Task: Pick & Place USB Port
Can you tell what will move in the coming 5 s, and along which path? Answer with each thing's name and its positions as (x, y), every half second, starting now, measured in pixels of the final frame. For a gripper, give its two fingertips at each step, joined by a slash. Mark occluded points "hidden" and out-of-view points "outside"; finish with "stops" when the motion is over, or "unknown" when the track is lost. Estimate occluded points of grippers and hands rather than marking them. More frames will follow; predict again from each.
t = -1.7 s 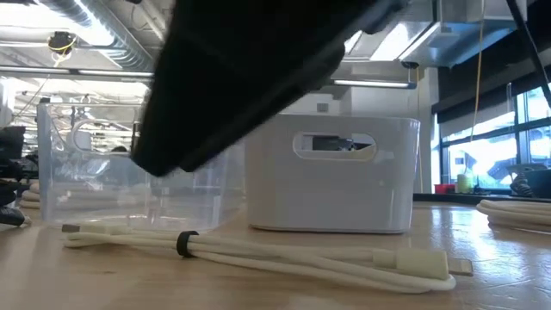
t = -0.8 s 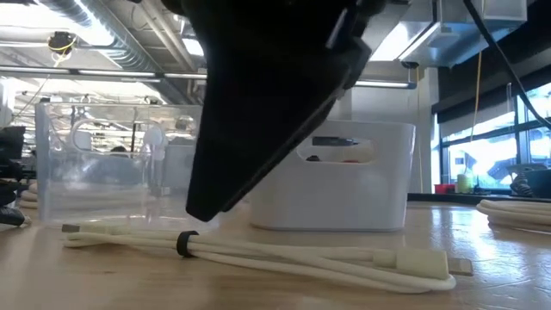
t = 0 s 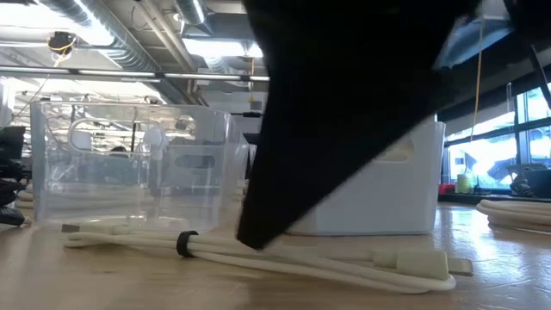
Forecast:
white USB cable with black strap: (267, 257) (267, 257) (267, 257) (267, 257) (262, 257) (237, 254) (219, 219) (262, 60) (272, 67) (294, 111) (365, 98)
robot's right gripper: (241, 220)/(253, 203) (259, 245)/(270, 224) (246, 216)/(257, 199) (265, 211)/(269, 195) (327, 249)/(320, 223) (348, 257)/(346, 254) (340, 221)/(340, 221) (369, 20)/(369, 20) (304, 46)/(304, 46) (310, 86)/(310, 86) (386, 71)/(386, 71)

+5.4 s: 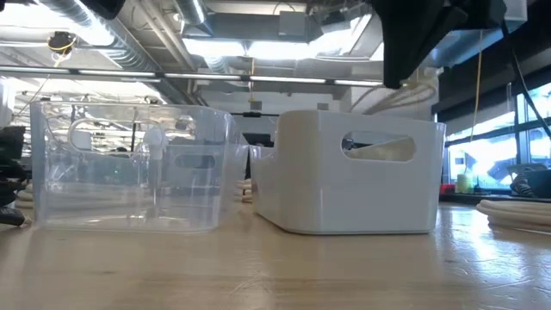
white USB cable with black strap: (387, 105) (362, 139) hidden hidden hidden hidden hidden hidden hidden hidden hidden
coiled white cable: (69, 198) (69, 198) (69, 198) (69, 198) (69, 198) (69, 198) (69, 198) (69, 198) (73, 198) (73, 198) (3, 142)
robot's left gripper: outside outside outside outside outside (38, 107)/(8, 91) (49, 157)/(20, 159) (66, 180)/(46, 184) (47, 203)/(22, 209) (29, 209)/(25, 210) (23, 143)/(20, 143)
robot's right gripper: (384, 83)/(384, 83) (346, 114)/(346, 114) (351, 154)/(351, 154) (341, 152)/(352, 152) (337, 39)/(344, 39) outside outside outside outside outside outside

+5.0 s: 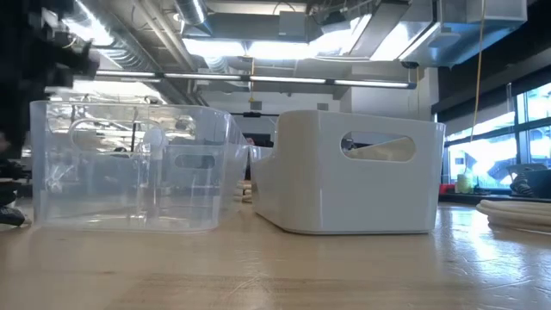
coiled white cable: (3, 142) (92, 81) (180, 19) (198, 39) (191, 82) (203, 107) (216, 120) (219, 123) (218, 124) (209, 147) (180, 159)
robot's left gripper: (23, 143)/(20, 143) outside outside outside (183, 33)/(181, 28) (214, 53)/(213, 47) (218, 76)/(218, 71) (223, 87)/(222, 82) (219, 90)/(215, 75) (221, 86)/(212, 61) (237, 17)/outside

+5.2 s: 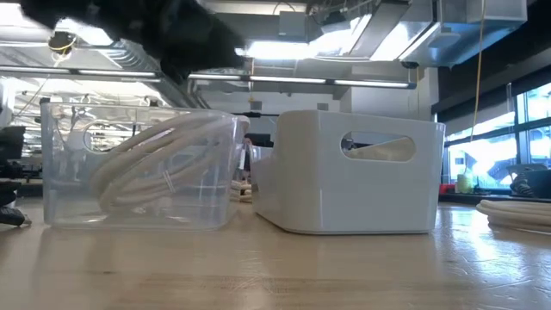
coiled black cable: (7, 208) (7, 208) (7, 208) (6, 162) (4, 86) hidden (50, 9) (136, 28) (175, 62) (175, 95) (171, 123)
robot's left gripper: (243, 60)/(242, 46) (19, 57)/outside outside outside outside outside (100, 19)/(100, 19) (183, 39)/(183, 39) (204, 87)/(204, 87) (197, 122)/(197, 122) (188, 144)/(188, 144)

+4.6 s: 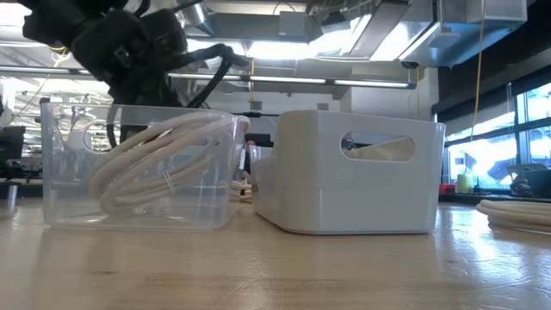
coiled black cable: (174, 102) (171, 125) (173, 136) (179, 143) stops
bundled white power cord: (244, 191) (244, 191) (244, 191) (244, 191) (244, 191) (244, 191) (244, 191) (244, 191) (244, 191) (239, 189) (206, 144)
robot's left gripper: (194, 127)/(194, 127) (188, 147)/(188, 147) (189, 161)/(189, 161) (212, 127)/(208, 122) (255, 46)/(259, 37) (259, 115)/(266, 114) (249, 127)/(257, 126) (245, 161)/(255, 160) (242, 165)/(257, 162) (236, 184)/(253, 182) (238, 198)/(241, 199)

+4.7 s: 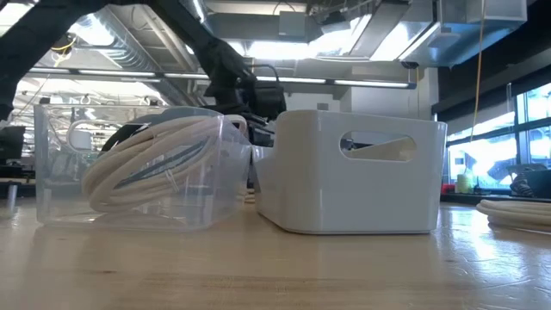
clear plastic bin: (140, 167) (140, 167) (140, 167) (140, 167) (140, 167) (140, 167) (146, 167) (160, 168) (168, 169) stops
coiled white cable: (161, 164) (161, 164) (161, 164) (161, 164) (161, 164) (161, 164) (166, 165) (178, 165) (185, 165) stops
coiled black cable: (179, 143) (179, 143) (179, 143) (179, 143) (179, 143) (179, 143) (184, 144) (197, 147) (205, 148) stops
bundled white power cord: (236, 187) (187, 116) (137, 45) (111, 10) (139, 33) (167, 59) (162, 82) (167, 105) (170, 119) stops
robot's left gripper: (232, 201)/(249, 200) (254, 150)/(255, 150) outside (144, 26)/(143, 24) (190, 45)/(190, 45) (195, 86)/(195, 85) (195, 108)/(194, 107) (207, 162)/(207, 162) (219, 146)/(214, 140) (218, 120)/(209, 106) outside

